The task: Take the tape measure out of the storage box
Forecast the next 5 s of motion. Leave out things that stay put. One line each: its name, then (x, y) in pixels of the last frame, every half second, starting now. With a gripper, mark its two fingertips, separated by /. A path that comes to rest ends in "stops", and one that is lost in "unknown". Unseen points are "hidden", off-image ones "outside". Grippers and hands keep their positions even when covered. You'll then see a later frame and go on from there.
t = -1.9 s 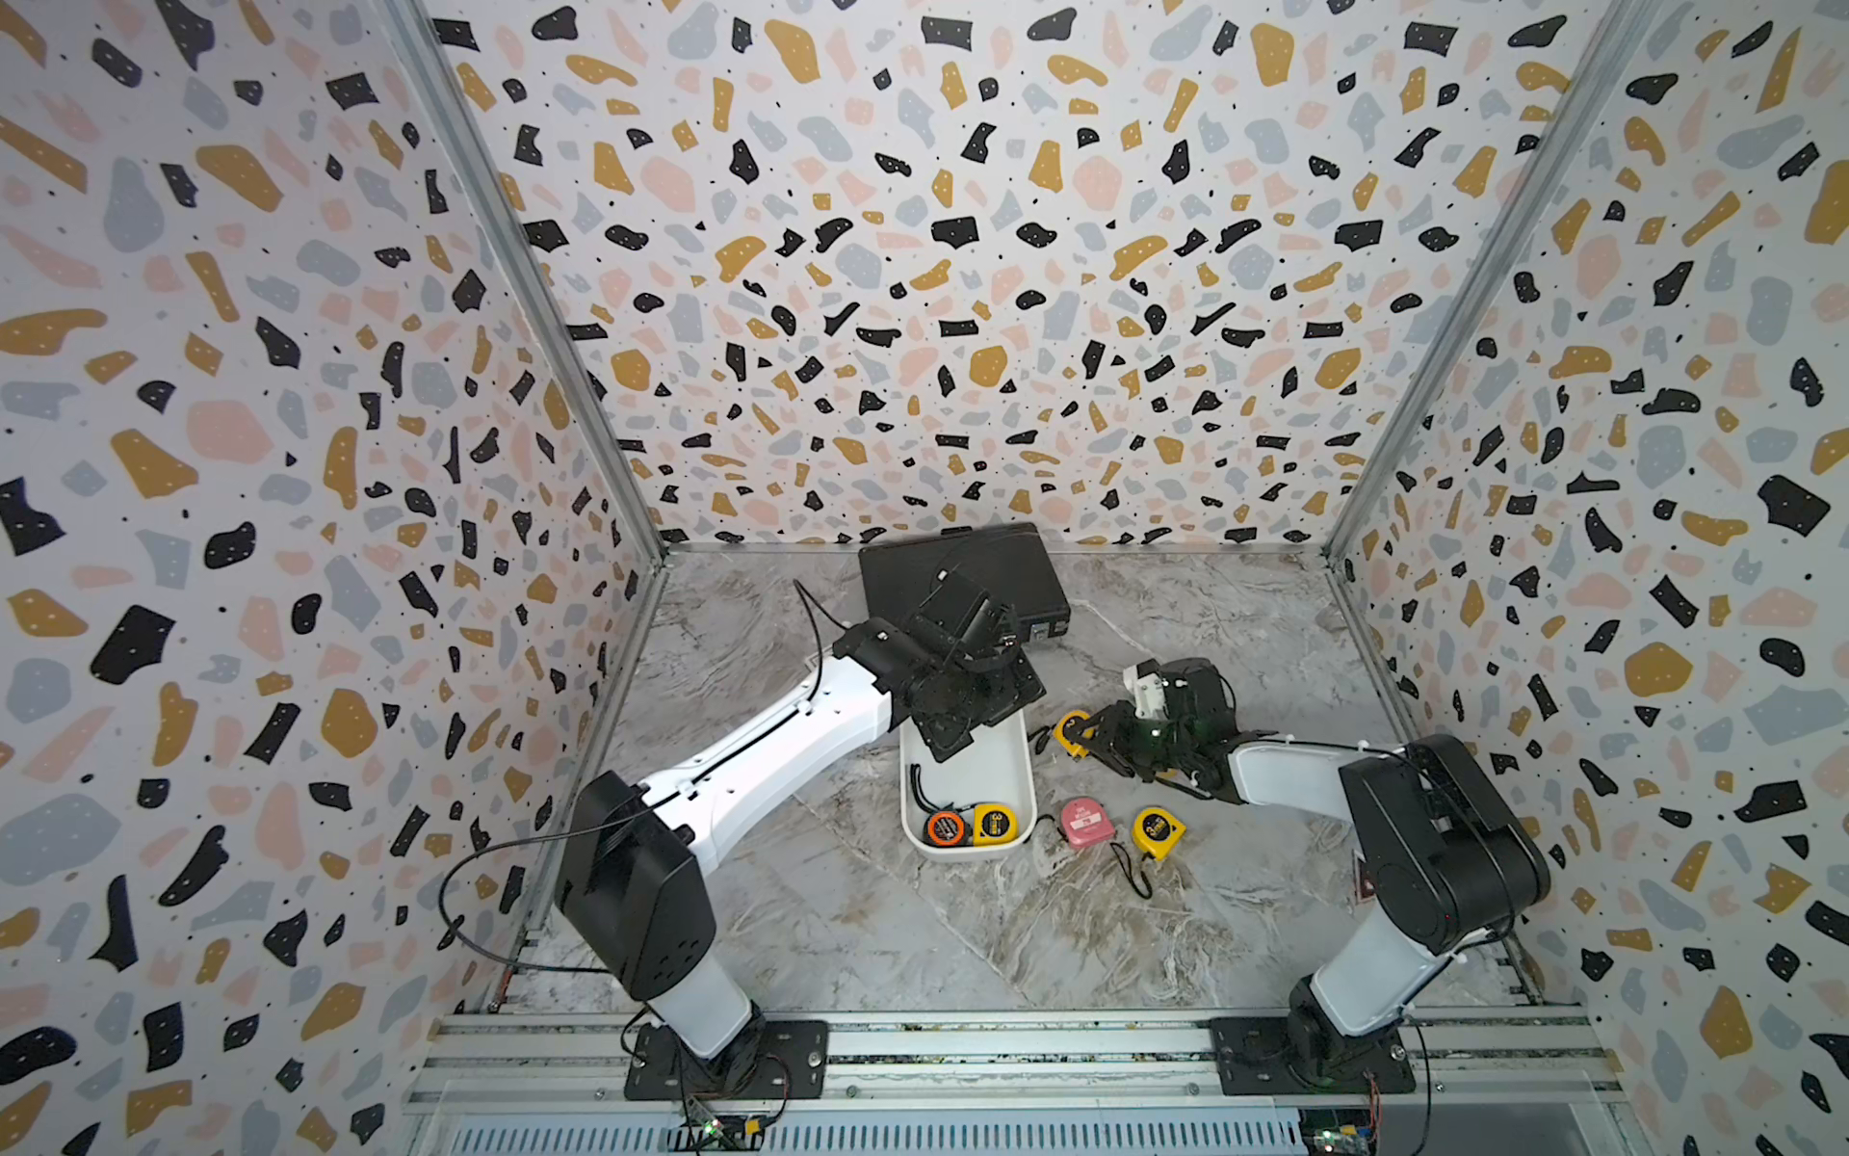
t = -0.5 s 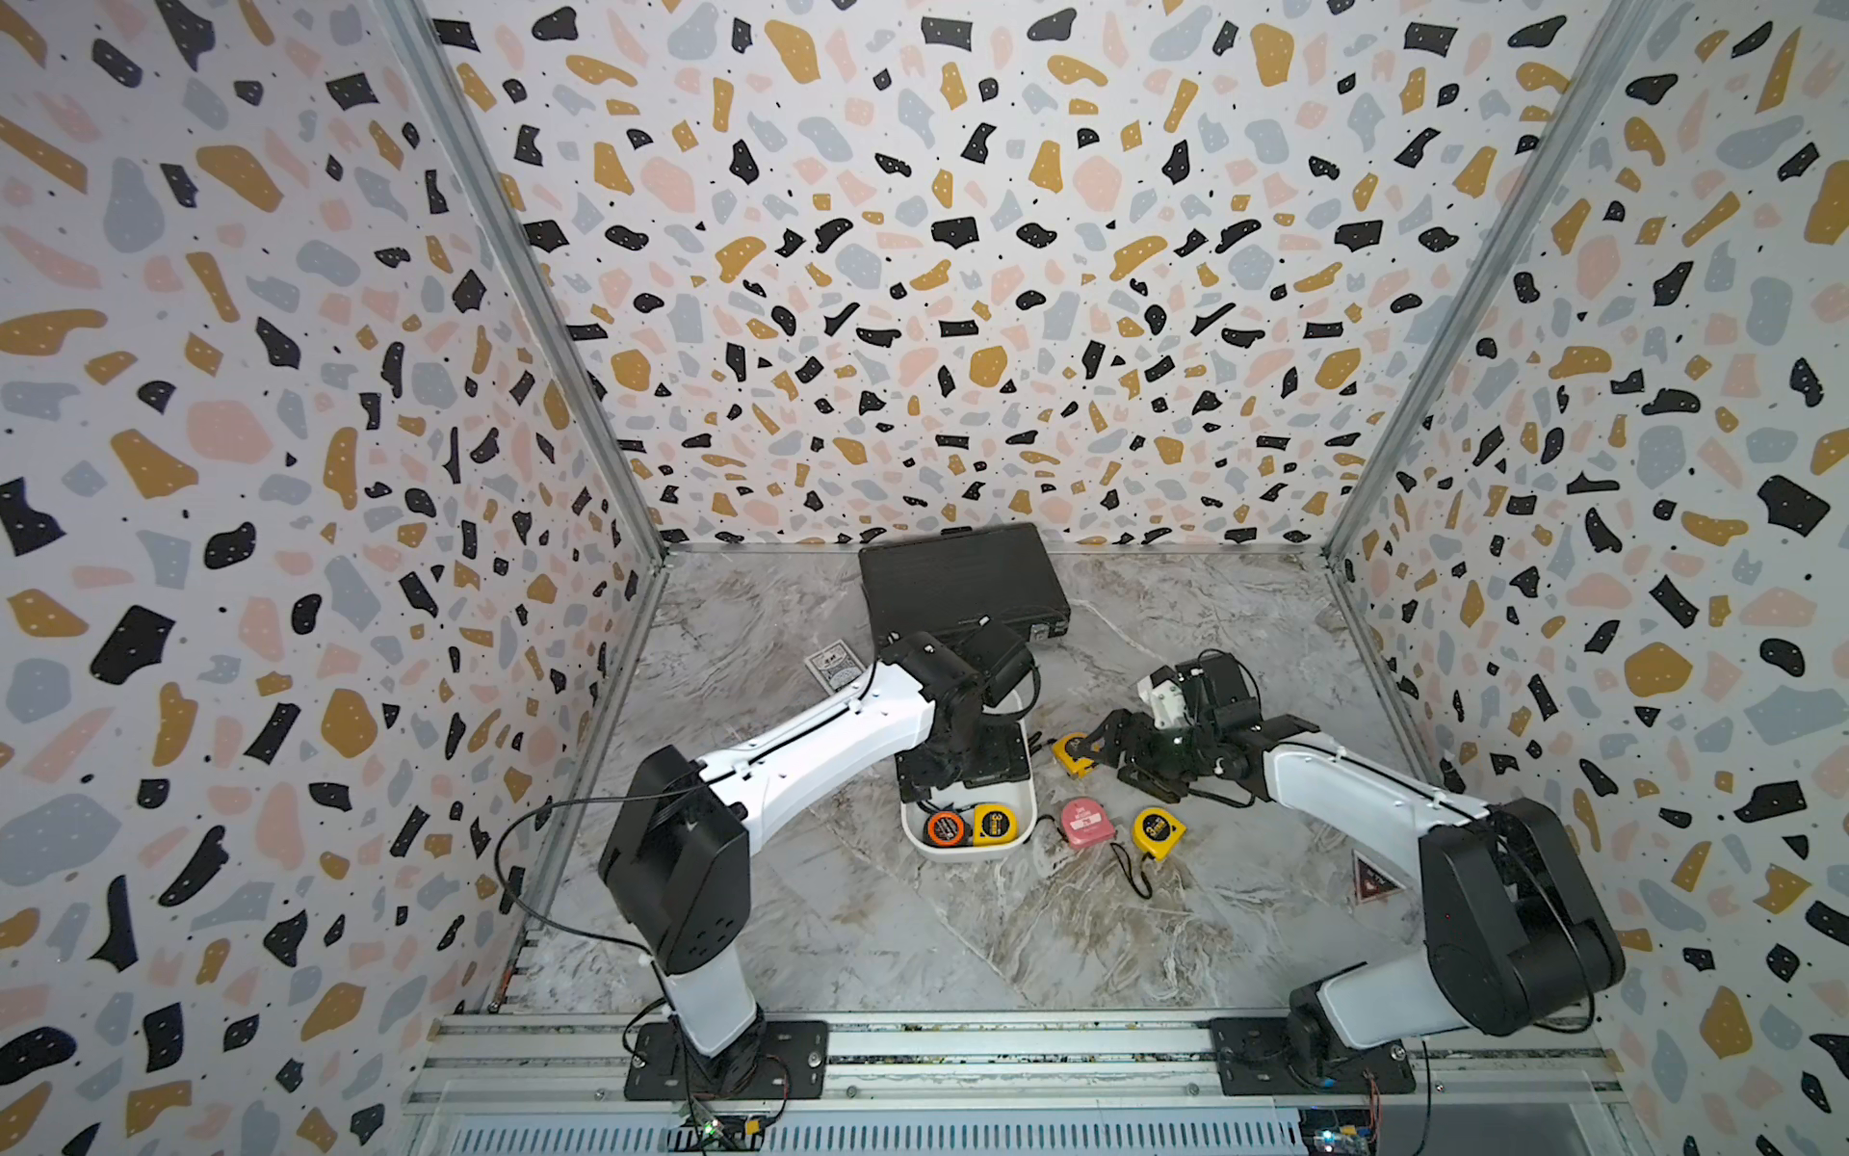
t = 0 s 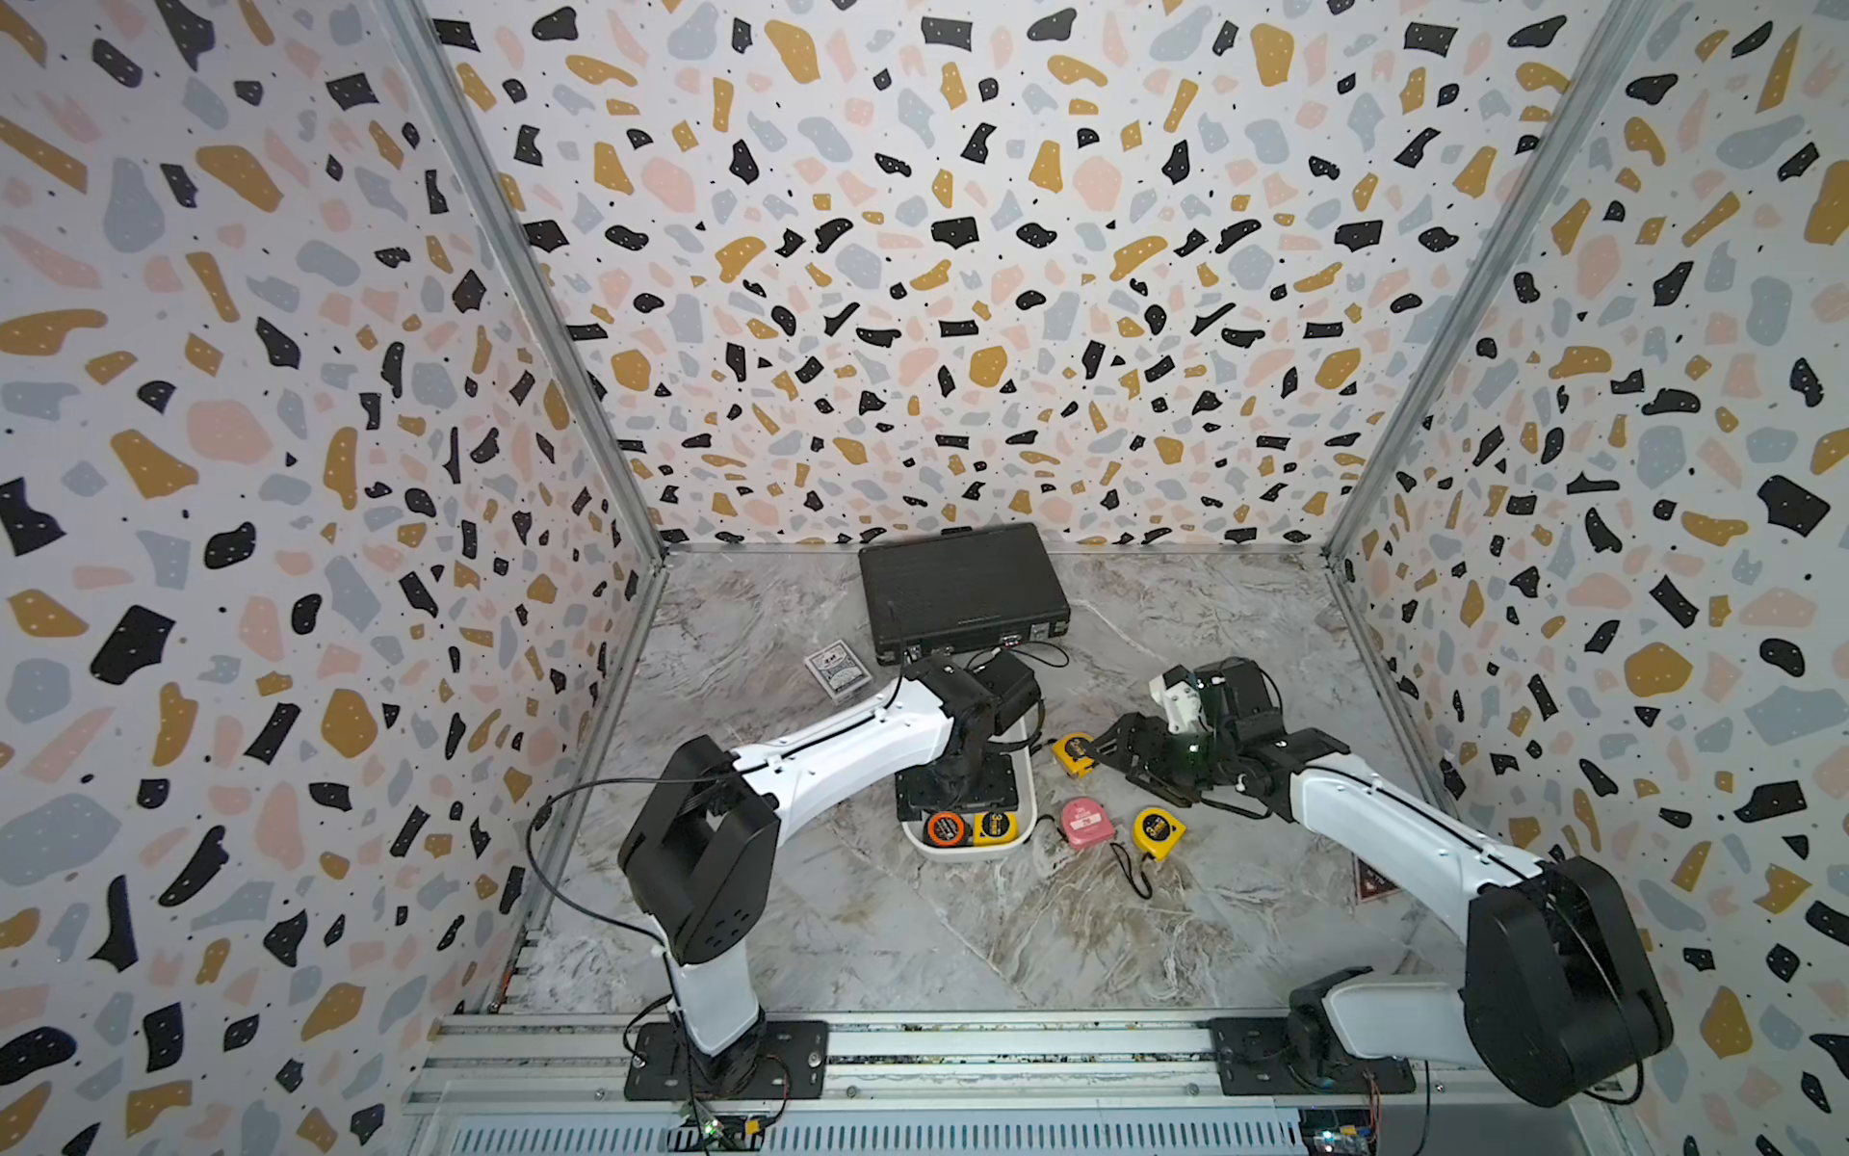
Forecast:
orange and black tape measure: (945, 827) (945, 827) (945, 827) (945, 828) (945, 829) (948, 821) (980, 786) (1028, 737) (1072, 714) (1101, 728) (1105, 747)
left gripper: (922, 818)/(976, 815) (922, 829)/(971, 827) (924, 829)/(971, 827) (924, 831)/(972, 828) (924, 832)/(969, 829) (928, 822)/(971, 819) (959, 789)/(1003, 781) (1008, 746)/(1051, 730) (1052, 726)/(1094, 704) (1081, 742)/(1121, 716) (1078, 752)/(1123, 722)

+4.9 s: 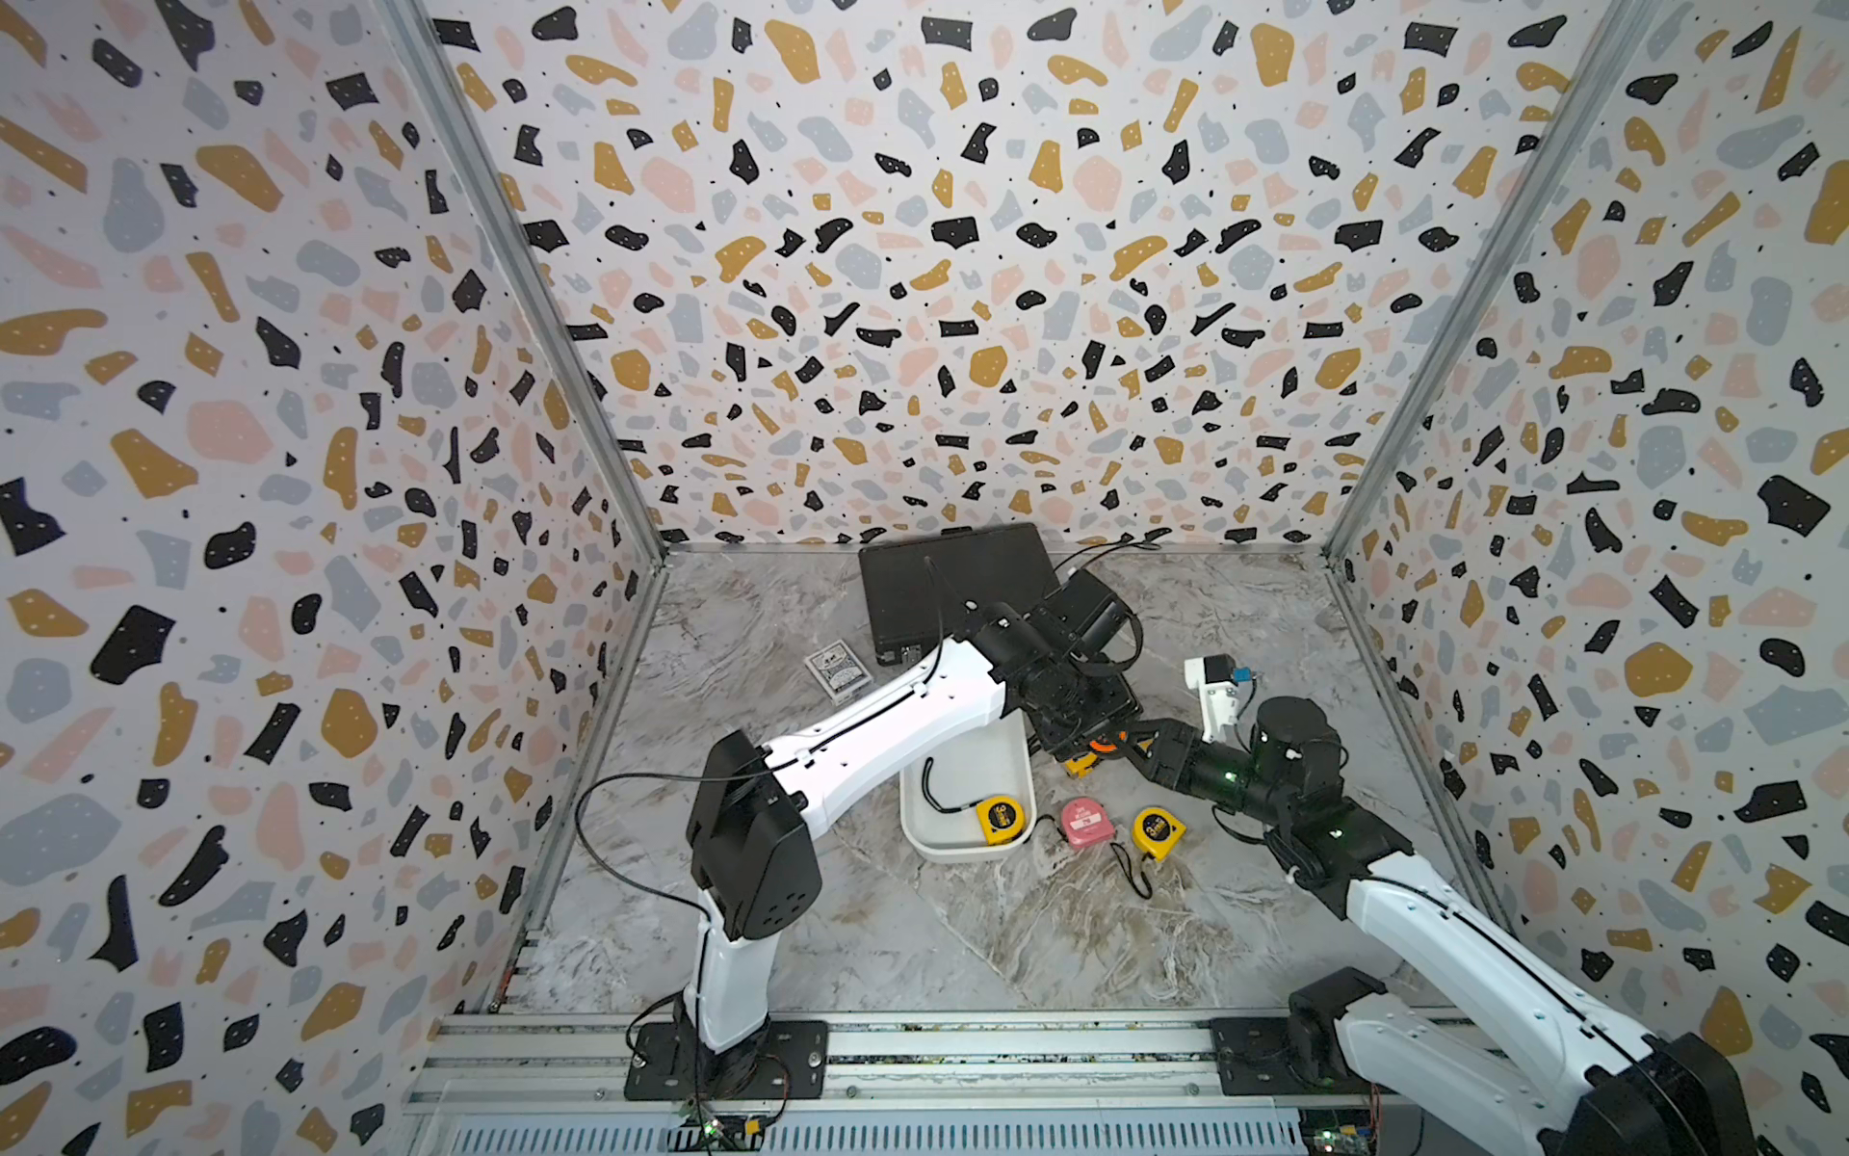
orange and black tape measure: (1104, 737) (1112, 786) (1101, 893) (1104, 928) (1110, 933) stops
left gripper: (1083, 751)/(1124, 722) (1057, 754)/(1121, 720) (982, 772)/(1049, 746) (968, 783)/(1034, 760) (965, 787)/(1030, 766) (962, 791)/(1026, 772) (960, 797)/(1023, 781) (964, 810)/(1023, 797) (974, 819)/(1020, 801) stops
right gripper: (1109, 751)/(1115, 725) (1115, 803)/(1124, 775) (1106, 907)/(1112, 879) (1109, 939)/(1115, 910) (1116, 933)/(1120, 900) (1122, 927)/(1125, 890) (1124, 914)/(1127, 874) (1109, 872)/(1112, 839) (1109, 853)/(1112, 821) stops

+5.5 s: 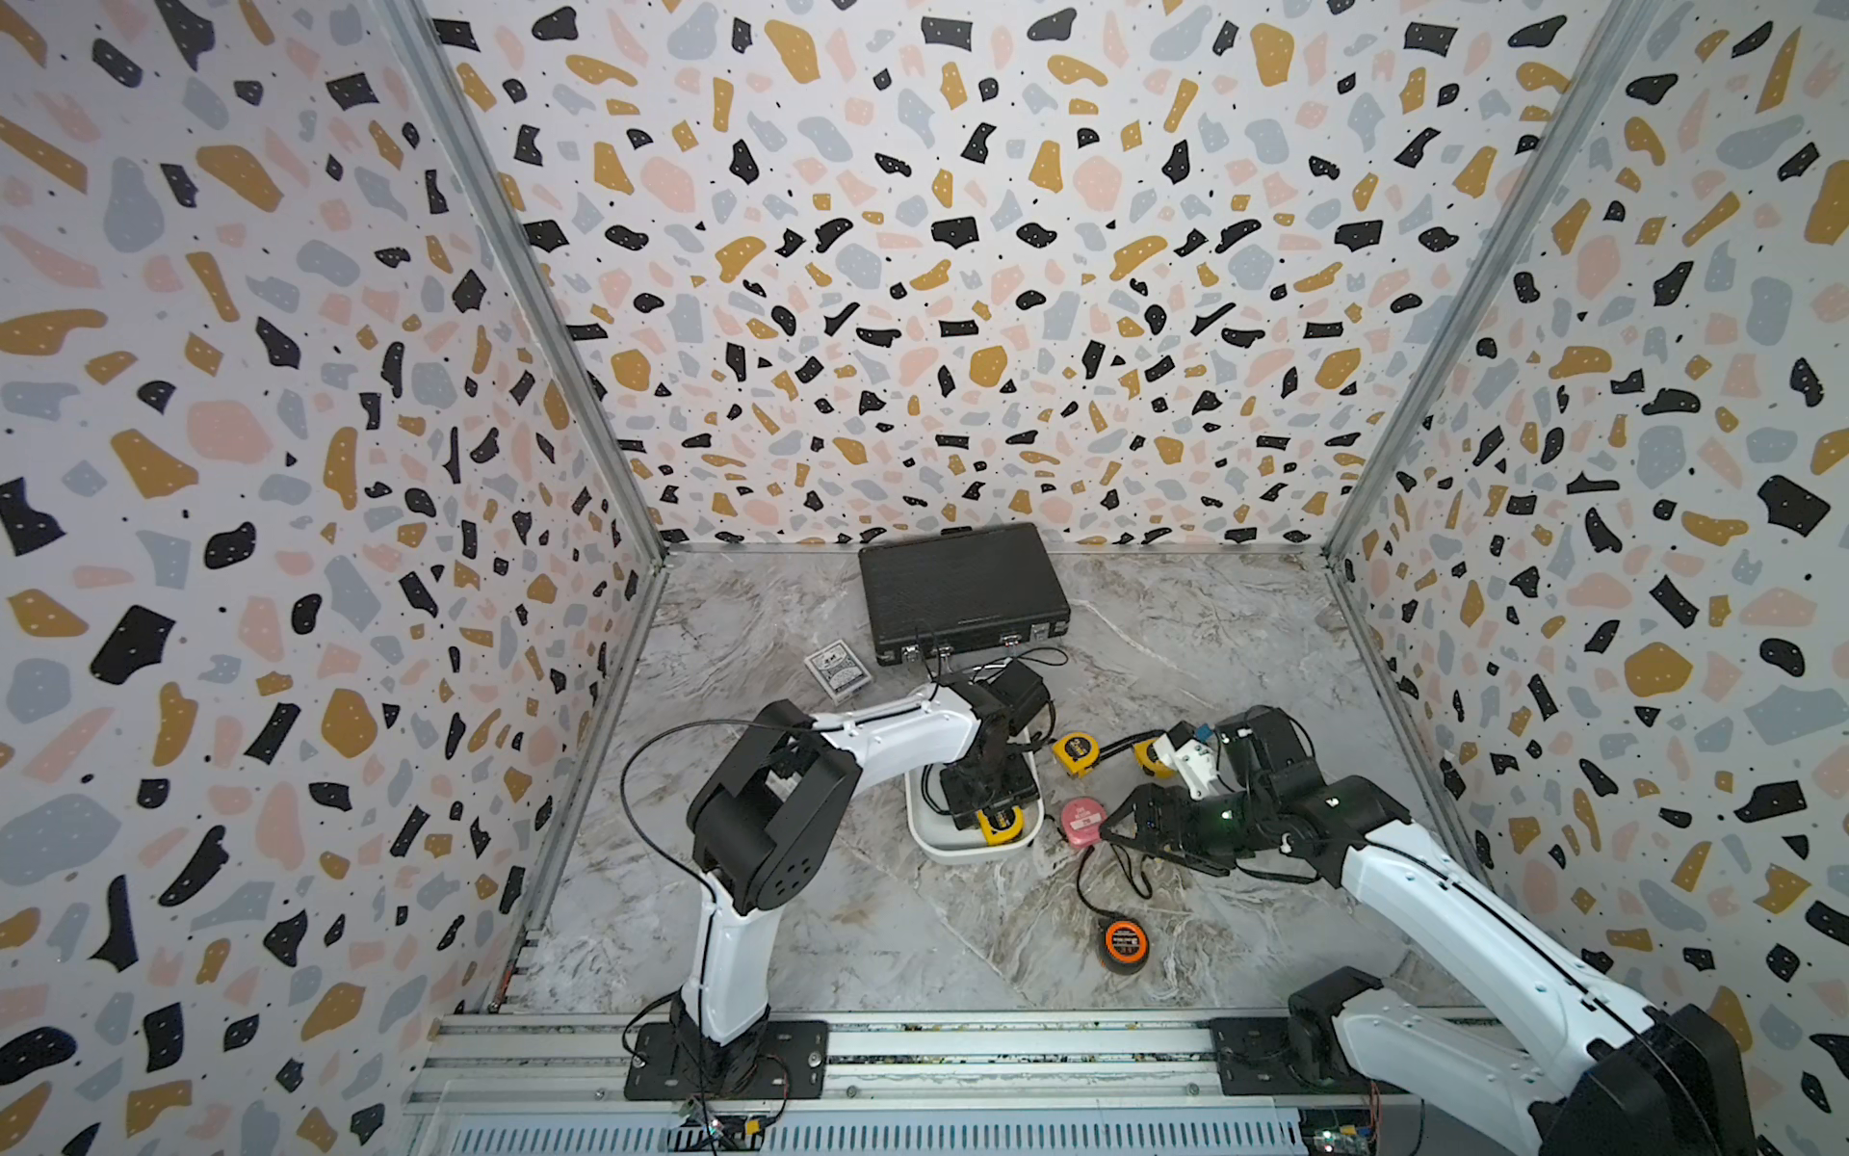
yellow tape measure: (1000, 821) (1000, 821) (1003, 775) (1046, 741) (1080, 738) (1095, 737) (1133, 738) (1189, 754) (1205, 800) (1207, 811) (1206, 816)
left gripper: (982, 827)/(1017, 806) (982, 827)/(1017, 806) (982, 780)/(1020, 760) (1028, 749)/(1061, 724) (1061, 748)/(1093, 720) (1072, 750)/(1107, 719) (1067, 752)/(1114, 711) (1056, 759)/(1118, 705) (1039, 766)/(1106, 717) (1033, 769)/(1102, 720) (1018, 769)/(1089, 722)
right gripper: (1109, 844)/(1112, 812) (1104, 838)/(1106, 806) (1098, 812)/(1101, 780) (1083, 778)/(1086, 751) (1091, 764)/(1094, 735) (1099, 755)/(1104, 728) (1138, 754)/(1143, 728) (1197, 768)/(1202, 742) (1211, 811)/(1217, 788) (1214, 820)/(1218, 796) (1215, 827)/(1215, 796)

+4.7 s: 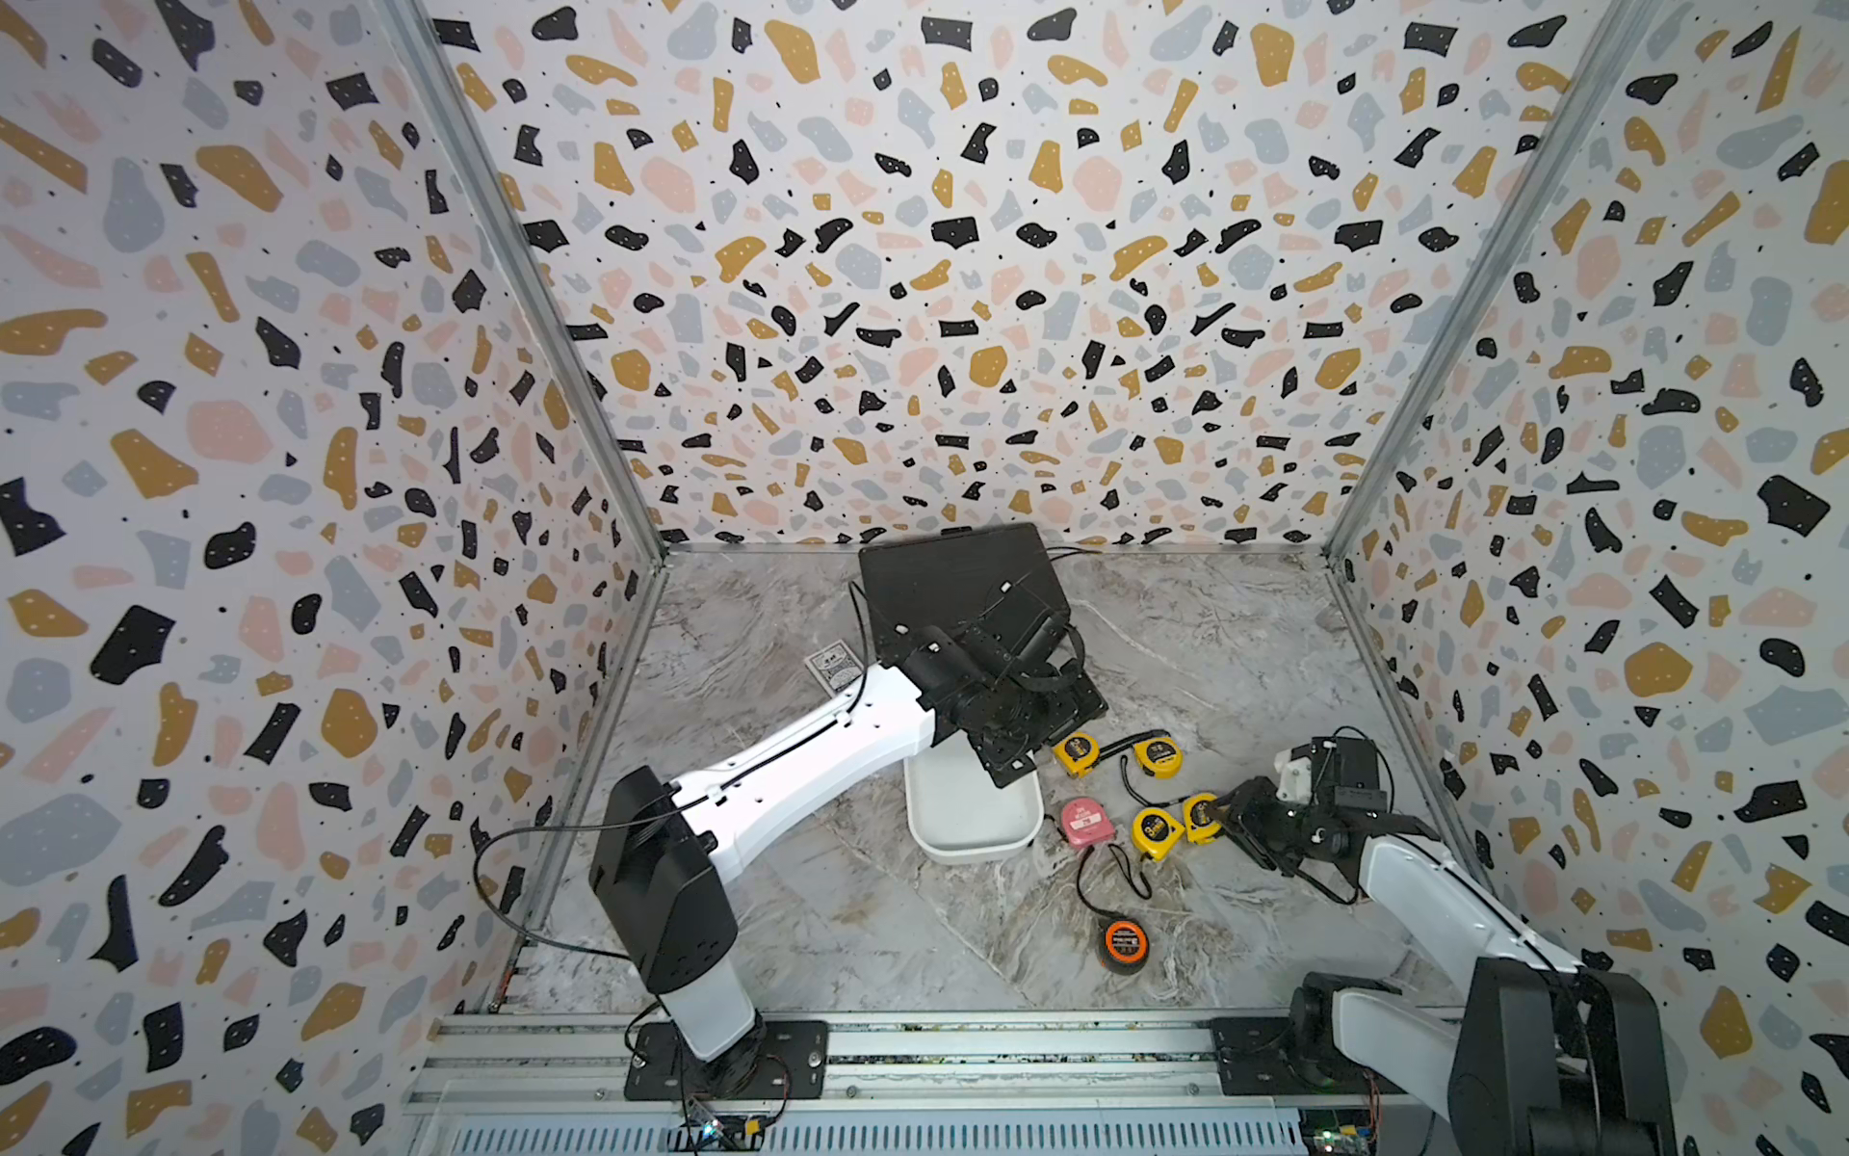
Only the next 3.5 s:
left gripper: (1029, 769)/(1098, 720) (1010, 769)/(1081, 723) (982, 755)/(1031, 711) (892, 745)/(924, 715) (762, 749)/(826, 742) (711, 742)/(797, 742) stops
right gripper: (1216, 827)/(1216, 798) (1214, 827)/(1214, 794) (1212, 791)/(1211, 757) (1219, 743)/(1220, 709) (1227, 745)/(1235, 712) (1224, 764)/(1235, 732) stops

